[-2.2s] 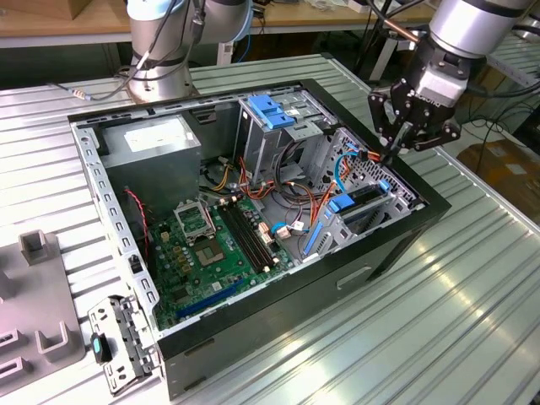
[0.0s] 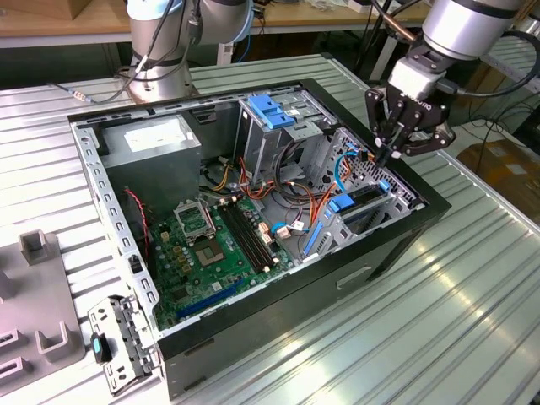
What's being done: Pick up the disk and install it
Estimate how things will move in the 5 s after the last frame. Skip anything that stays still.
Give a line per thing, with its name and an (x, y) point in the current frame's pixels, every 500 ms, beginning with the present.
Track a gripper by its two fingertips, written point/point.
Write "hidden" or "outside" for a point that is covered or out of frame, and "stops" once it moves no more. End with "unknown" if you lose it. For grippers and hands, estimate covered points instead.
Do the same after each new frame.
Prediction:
black power connector with colored wires: (379, 163) (377, 165) (375, 166) (374, 168) (372, 170) (372, 172) (371, 174) (370, 176) (369, 179) stops
gripper: (381, 158)/(385, 161) (379, 160)/(383, 162) (378, 162)/(382, 164) (376, 163)/(380, 165) (375, 163)/(378, 166) (375, 165)/(378, 168) (377, 169)/(380, 172) (373, 171)/(376, 174) (373, 175)/(376, 178) stops

